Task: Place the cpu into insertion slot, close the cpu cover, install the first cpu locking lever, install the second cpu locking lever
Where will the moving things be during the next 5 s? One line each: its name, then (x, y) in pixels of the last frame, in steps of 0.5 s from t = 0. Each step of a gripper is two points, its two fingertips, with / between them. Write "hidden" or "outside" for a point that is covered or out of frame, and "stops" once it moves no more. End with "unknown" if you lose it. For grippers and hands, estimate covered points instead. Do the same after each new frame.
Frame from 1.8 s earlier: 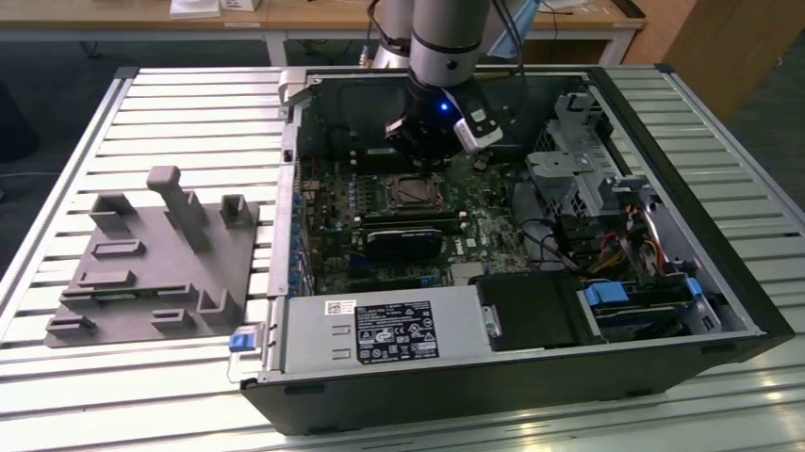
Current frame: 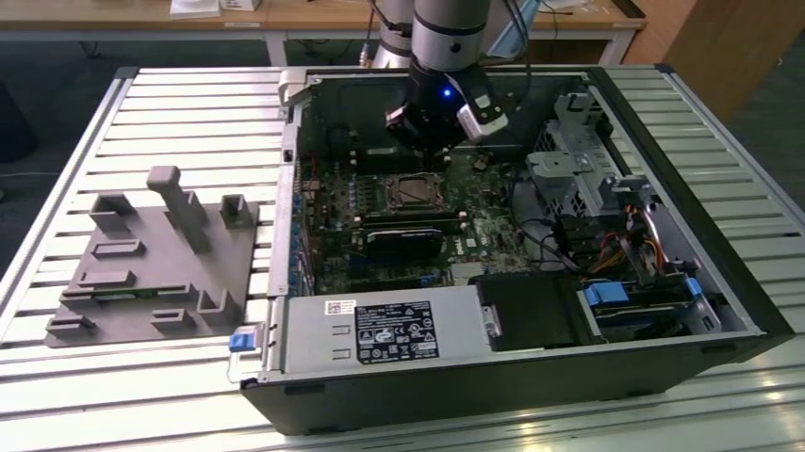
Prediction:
gripper: (425, 173)/(425, 173) (425, 174)/(425, 174) (425, 174)/(425, 174) (426, 177)/(425, 177) (426, 180)/(426, 180) (427, 185)/(427, 185) (428, 188)/(427, 188) (427, 187)/(427, 187) (429, 192)/(428, 192) (429, 197)/(429, 197) (429, 202)/(429, 202)

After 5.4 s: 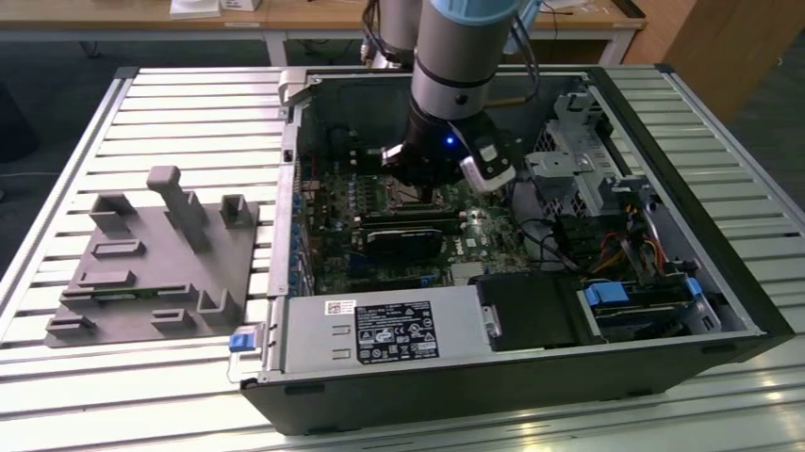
gripper: (423, 204)/(423, 204) (409, 206)/(409, 206) (406, 208)/(406, 208) (405, 212)/(405, 212) (404, 214)/(404, 214) (401, 214)/(400, 214) (395, 213)/(395, 213) stops

